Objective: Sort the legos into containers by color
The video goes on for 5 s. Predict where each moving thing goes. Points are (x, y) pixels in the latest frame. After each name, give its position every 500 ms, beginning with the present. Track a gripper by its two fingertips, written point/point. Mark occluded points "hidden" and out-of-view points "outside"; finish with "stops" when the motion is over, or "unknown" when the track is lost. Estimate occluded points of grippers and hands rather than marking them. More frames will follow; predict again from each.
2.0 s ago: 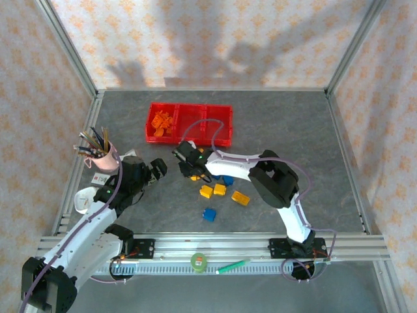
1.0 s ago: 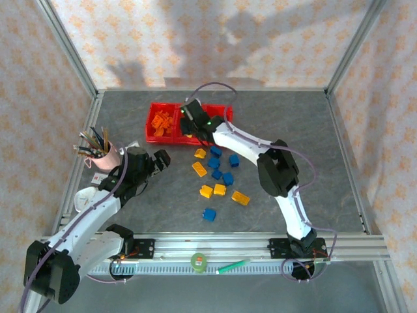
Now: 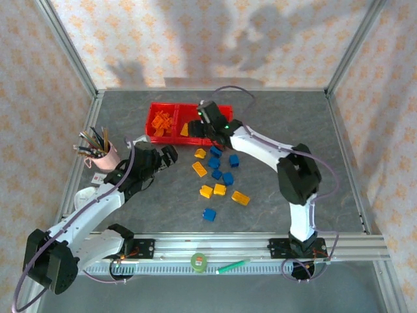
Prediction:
robot's left gripper: (152, 161)/(172, 151) (171, 174)/(191, 167) (186, 170)/(206, 165) (190, 166)/(210, 162) (186, 169)/(205, 166) (187, 170)/(205, 166) (186, 171)/(198, 169) (189, 170)/(197, 168) (191, 163)/(197, 162) (185, 125)/(191, 124) (182, 120)/(192, 119)
robot's right gripper: (192, 128)/(204, 127) (207, 152)/(225, 151) (224, 155)/(244, 158) (228, 153)/(247, 158) (228, 153)/(247, 157) (227, 153)/(247, 157) (227, 153)/(247, 157) (227, 153)/(247, 157) (225, 151)/(244, 155) (222, 141)/(241, 145) (222, 139)/(241, 144)

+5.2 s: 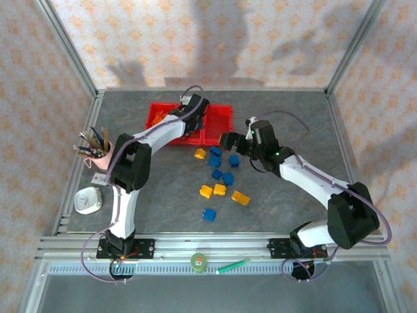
robot's left gripper: (183, 122)/(194, 121) (192, 142)/(208, 141) (192, 150)/(208, 150) (191, 150)/(205, 150) (193, 152)/(204, 152) (193, 153)/(202, 153) (191, 154)/(202, 154) (190, 160)/(203, 161) (192, 159)/(201, 160) (189, 145)/(199, 145) (185, 121)/(194, 120)
robot's right gripper: (223, 139)/(241, 144) (225, 147)/(244, 151) (226, 149)/(244, 154) (226, 149)/(245, 154) (226, 149)/(245, 154) (226, 149)/(245, 154) (225, 147)/(243, 152) (225, 147)/(243, 152) (225, 147)/(243, 152) (221, 140)/(239, 145) (218, 134)/(236, 139)

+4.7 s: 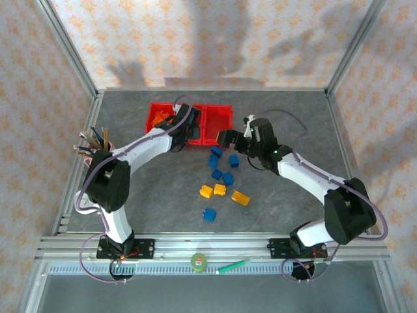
robot's left gripper: (184, 131)/(194, 130) (183, 121)/(194, 120) (177, 127)/(192, 125) (188, 172)/(205, 174) (198, 187)/(215, 191) (199, 190)/(212, 193) (202, 189)/(211, 191) (183, 158)/(193, 157) (178, 124)/(187, 123) (179, 124)/(192, 122) (184, 135)/(200, 135)
robot's right gripper: (220, 137)/(237, 142) (218, 133)/(236, 138) (221, 137)/(239, 141) (226, 162)/(245, 165) (228, 172)/(246, 175) (228, 171)/(246, 174) (228, 170)/(246, 173) (223, 157)/(240, 160) (221, 148)/(239, 153) (223, 146)/(241, 152) (226, 148)/(244, 153)

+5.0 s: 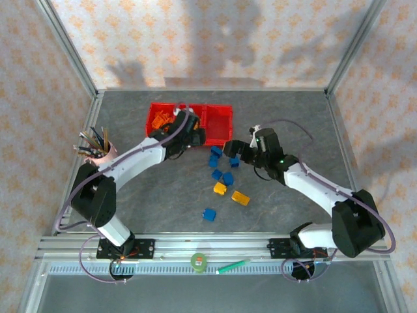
small yellow brick: (220, 188) (220, 188) hidden hidden hidden hidden hidden hidden hidden (189, 128) (189, 128)
robot's left gripper: (184, 135)/(200, 134) (203, 174)/(220, 178) (212, 183)/(229, 187) (215, 185)/(226, 188) (205, 167)/(215, 169) (185, 128)/(194, 127) (180, 121)/(194, 120) (189, 130)/(206, 130) (217, 171)/(237, 176) (228, 189)/(249, 197) (231, 194)/(251, 202)
robot's right gripper: (226, 147)/(244, 152) (241, 160)/(258, 167) (242, 161)/(259, 167) (242, 161)/(259, 167) (234, 159)/(250, 164) (226, 150)/(243, 155) (226, 147)/(243, 152) (236, 145)/(254, 151) (248, 164)/(267, 171) (260, 169)/(278, 181) (262, 168)/(281, 181)

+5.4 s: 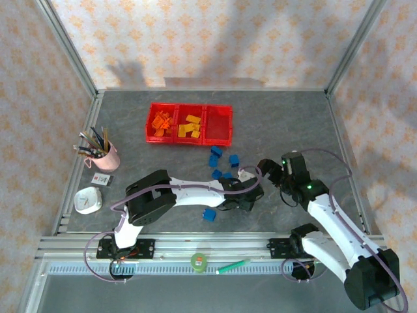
robot's left gripper: (235, 194)/(249, 200) (230, 189)/(244, 194) (193, 141)/(208, 141) (180, 116)/(193, 114) (178, 114)/(196, 111) (174, 133)/(197, 130) (179, 170)/(201, 168) (176, 177)/(197, 174) (176, 176)/(197, 173) (176, 176)/(197, 173) (175, 162)/(195, 158)
robot's right gripper: (261, 167)/(279, 179) (255, 166)/(273, 177) (226, 157)/(244, 164) (215, 149)/(232, 155) (218, 149)/(236, 154) (225, 151)/(245, 156) (223, 168)/(242, 168) (223, 182)/(237, 180) (224, 178)/(233, 176) (225, 175)/(231, 174) (218, 142)/(224, 142)

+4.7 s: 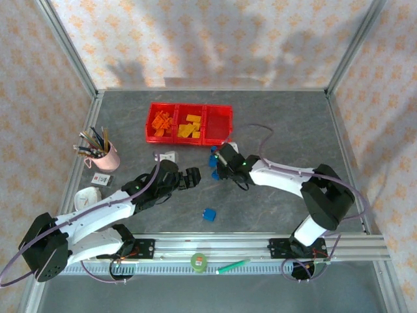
blue brick: hidden (234, 160) (234, 160) (234, 160) (234, 160) (234, 160) hidden hidden hidden hidden (217, 132)
robot's left gripper: (176, 175)/(197, 172) (171, 157)/(192, 151) (169, 153)/(190, 147) (169, 153)/(190, 147) (172, 163)/(192, 158) (180, 169)/(199, 163) (182, 169)/(201, 164) (182, 169)/(201, 164) (176, 156)/(197, 151) (174, 152)/(194, 145) (173, 151)/(194, 144)
robot's right gripper: (222, 169)/(229, 168) (214, 132)/(220, 132) (212, 127)/(219, 127) (210, 123)/(221, 123) (224, 142)/(239, 142) (228, 154)/(242, 154) (229, 161)/(239, 160) (231, 159)/(237, 159) (218, 131)/(224, 131) (214, 122)/(220, 122) (212, 122)/(223, 123)

